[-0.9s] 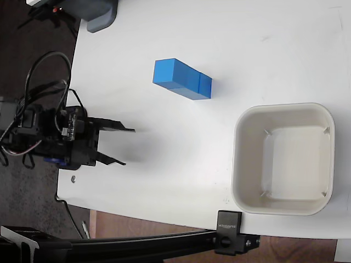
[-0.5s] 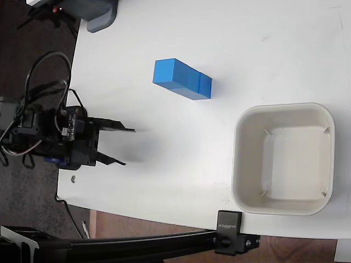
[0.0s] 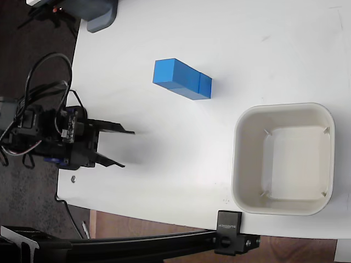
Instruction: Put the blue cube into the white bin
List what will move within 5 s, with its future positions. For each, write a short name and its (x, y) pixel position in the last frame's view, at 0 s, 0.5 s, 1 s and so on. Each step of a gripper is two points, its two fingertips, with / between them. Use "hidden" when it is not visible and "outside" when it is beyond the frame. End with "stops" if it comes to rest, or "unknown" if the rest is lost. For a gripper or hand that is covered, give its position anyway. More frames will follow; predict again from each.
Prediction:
black robot gripper: (134, 133)/(124, 167) (116, 122)/(105, 158) (132, 64)/(122, 105) (159, 42)/(150, 82) (167, 45)/(157, 83) (170, 51)/(161, 89) (172, 52)/(164, 90) (174, 53)/(166, 91) (175, 55)/(170, 87) (173, 61)/(169, 89) (175, 61)/(173, 94)

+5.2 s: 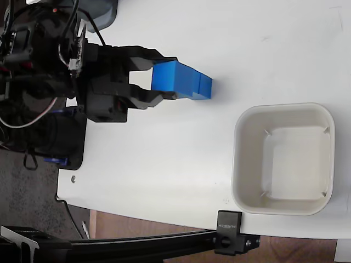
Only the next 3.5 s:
blue cube: (173, 80) (229, 121) (279, 142) (276, 148) stops
black robot gripper: (177, 60)/(175, 95) (235, 101)/(234, 140) (247, 110)/(237, 164) (175, 110)/(167, 154) (154, 117)/(145, 156) (134, 124)/(123, 158) stops

